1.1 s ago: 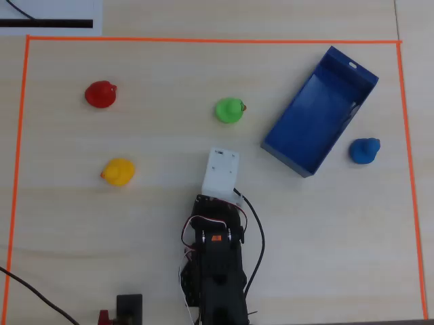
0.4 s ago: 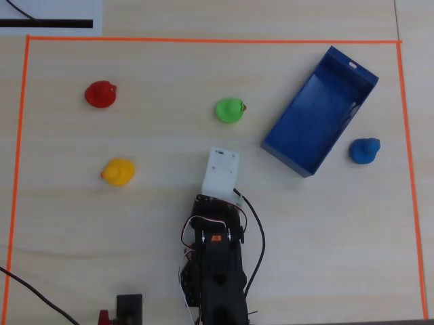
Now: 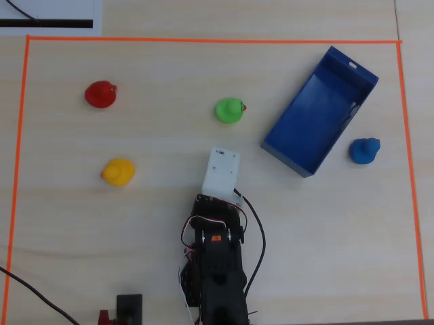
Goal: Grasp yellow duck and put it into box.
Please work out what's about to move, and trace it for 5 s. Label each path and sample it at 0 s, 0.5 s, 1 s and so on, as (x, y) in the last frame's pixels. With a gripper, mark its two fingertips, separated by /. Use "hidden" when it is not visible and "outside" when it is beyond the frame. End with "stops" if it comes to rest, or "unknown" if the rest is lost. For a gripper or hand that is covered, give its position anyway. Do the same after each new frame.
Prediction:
gripper: (212, 200)/(212, 200) (212, 200)/(210, 199) (212, 199)/(199, 197) (220, 184)/(176, 174) (214, 195)/(167, 194) (174, 184)/(121, 184) (153, 179)/(103, 168) (141, 192)/(92, 180) (131, 189)/(83, 174) (129, 187)/(83, 171) (126, 179)/(111, 173)

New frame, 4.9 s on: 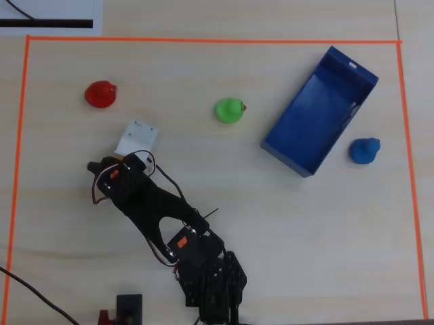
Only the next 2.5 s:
yellow duck: (118, 172) hidden (309, 103) (306, 125) (316, 129) (316, 129)
gripper: (128, 181)/(95, 168) (145, 168)/(141, 166) (304, 111)/(300, 107) (309, 130)/(286, 103) (226, 182)/(226, 182) (212, 200)/(212, 200)

